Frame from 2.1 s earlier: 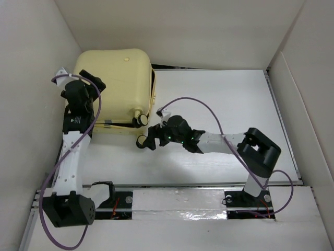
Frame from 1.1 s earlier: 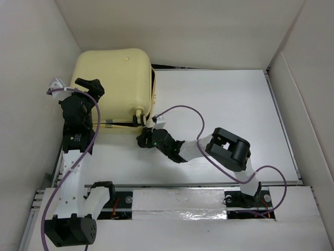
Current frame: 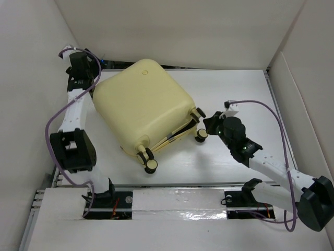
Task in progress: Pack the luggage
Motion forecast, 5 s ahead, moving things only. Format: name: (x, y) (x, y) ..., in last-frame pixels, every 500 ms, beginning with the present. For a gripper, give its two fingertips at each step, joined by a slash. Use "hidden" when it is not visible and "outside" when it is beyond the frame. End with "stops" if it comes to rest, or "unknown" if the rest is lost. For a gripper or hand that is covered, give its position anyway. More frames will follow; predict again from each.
pale yellow hard-shell suitcase: (144, 109) (144, 109) (145, 109) (152, 111) (154, 110) (156, 109) (169, 106) (176, 105) stops
robot's left gripper: (89, 75)/(100, 63) (87, 79)/(98, 69) (101, 82)/(111, 74) (102, 103)/(109, 93) (108, 117)/(114, 108) (110, 118)/(116, 110) (129, 119)/(137, 113) (122, 132)/(132, 124) (129, 138)/(138, 131) (136, 131)/(142, 127) (138, 129)/(141, 127)
robot's right gripper: (203, 119)/(203, 119) (189, 141)/(189, 141) (185, 129)/(185, 129) (194, 105)/(194, 105) (176, 67)/(187, 66) (204, 103)/(204, 103) (211, 114)/(222, 115) (222, 107)/(231, 109) (227, 113)/(228, 114) (224, 114)/(226, 115) (220, 111)/(221, 111)

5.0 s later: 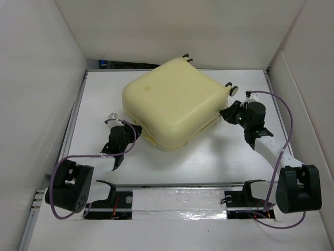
pale yellow hard-shell suitcase: (176, 104) (167, 106) (167, 107) (167, 107) (166, 107) (167, 105) (168, 102) (168, 101) (169, 101) (170, 100) (171, 98)
robot's left gripper: (138, 129)/(141, 127) (143, 143)/(146, 141) (144, 145)/(147, 143) (144, 145)/(147, 143) (145, 146)/(150, 144) (164, 148)/(167, 148) (171, 143)/(174, 143) (170, 142)/(172, 142) (170, 141)/(173, 141) (156, 137)/(169, 137) (139, 127)/(149, 123)
robot's right gripper: (220, 111)/(221, 111) (212, 88)/(214, 89) (210, 121)/(210, 121) (199, 143)/(203, 141) (195, 139)/(198, 137) (192, 139)/(192, 139) (193, 142)/(193, 142) (187, 149)/(187, 149) (184, 151)/(184, 151) (177, 146)/(177, 146) (175, 158)/(175, 158)

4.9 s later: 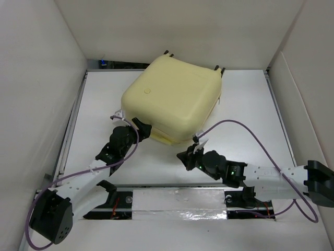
pale yellow hard-shell suitcase: (171, 99) (172, 97) (173, 96) (174, 95) (171, 97) (167, 100) (166, 102) (170, 102) (172, 101) (176, 99) (188, 99)
robot's left gripper: (139, 130)/(149, 126) (136, 129)/(143, 126) (136, 130)/(146, 125) (144, 123)/(147, 122) (145, 129)/(148, 127) (155, 141)/(159, 140) (162, 146)/(166, 144) (164, 144)/(168, 143) (166, 144)/(170, 143) (170, 143)/(174, 141) (180, 141)/(184, 140)
robot's right gripper: (177, 153)/(177, 153) (177, 160)/(177, 160) (199, 138)/(199, 138) (224, 120)/(224, 120) (212, 105)/(212, 105) (203, 94)/(204, 94) (203, 99)/(212, 98) (208, 133)/(210, 132) (199, 140)/(205, 136) (202, 135)/(202, 135) (200, 139)/(200, 139)

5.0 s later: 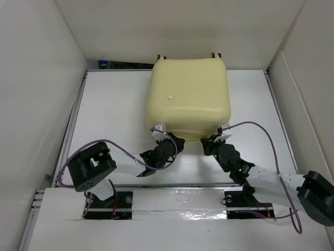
pale yellow hard-shell suitcase: (188, 99) (196, 101) (192, 102) (192, 101) (188, 99) (190, 101) (191, 101) (190, 101) (186, 99) (183, 100) (183, 105)
robot's left gripper: (180, 141)/(184, 140) (173, 139)/(183, 139) (125, 120)/(132, 113) (137, 117)/(143, 112) (132, 114)/(137, 110) (134, 115)/(140, 112) (134, 115)/(141, 110) (135, 103)/(141, 97) (137, 111)/(143, 105) (134, 125)/(140, 120) (156, 138)/(163, 135)
robot's right gripper: (200, 139)/(200, 139) (194, 141)/(194, 141) (185, 141)/(185, 141) (177, 139)/(177, 139) (148, 133)/(148, 133) (132, 153)/(141, 142) (231, 106)/(231, 106) (232, 112)/(232, 112) (225, 103)/(225, 103) (217, 92)/(217, 92) (217, 81)/(221, 81)

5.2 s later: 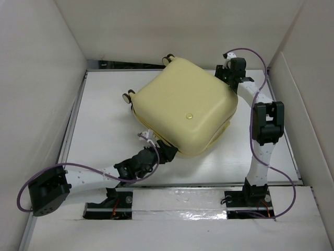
robot's left gripper: (168, 148)/(176, 147) (155, 141)/(164, 139) (151, 136)/(159, 134) (136, 130)/(148, 125) (113, 111)/(122, 97) (126, 111)/(133, 97) (127, 105)/(131, 96) (124, 95)/(128, 86) (122, 99)/(127, 89) (120, 106)/(125, 96) (117, 104)/(121, 96)
robot's right gripper: (212, 81)/(217, 81) (209, 73)/(220, 74) (219, 118)/(219, 118) (214, 145)/(218, 143) (211, 148)/(216, 146) (210, 148)/(215, 146) (209, 149)/(214, 147) (208, 149)/(214, 147) (208, 149)/(215, 145) (208, 150)/(214, 147) (207, 151)/(213, 148)

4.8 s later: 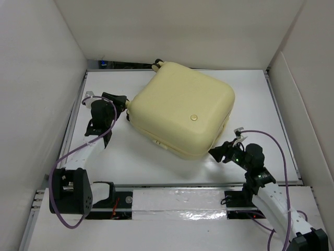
pale yellow hard-shell suitcase: (181, 110) (181, 110) (178, 108) (177, 107) (177, 106) (179, 103) (183, 97) (184, 97) (184, 101) stops
robot's left gripper: (119, 106)/(124, 97) (112, 94)/(119, 82) (136, 125)/(137, 125) (169, 148)/(170, 148) (175, 146)/(176, 147) (177, 141)/(178, 141) (178, 137)/(179, 137) (156, 132)/(170, 131) (116, 88)/(127, 75) (128, 91)/(139, 80) (133, 85)/(138, 78)
robot's right gripper: (208, 150)/(213, 148) (206, 150)/(211, 148) (201, 148)/(205, 146) (202, 145)/(204, 144) (202, 145)/(202, 145) (196, 153)/(196, 153) (187, 147)/(187, 147) (178, 144)/(178, 144) (176, 152)/(176, 152) stops

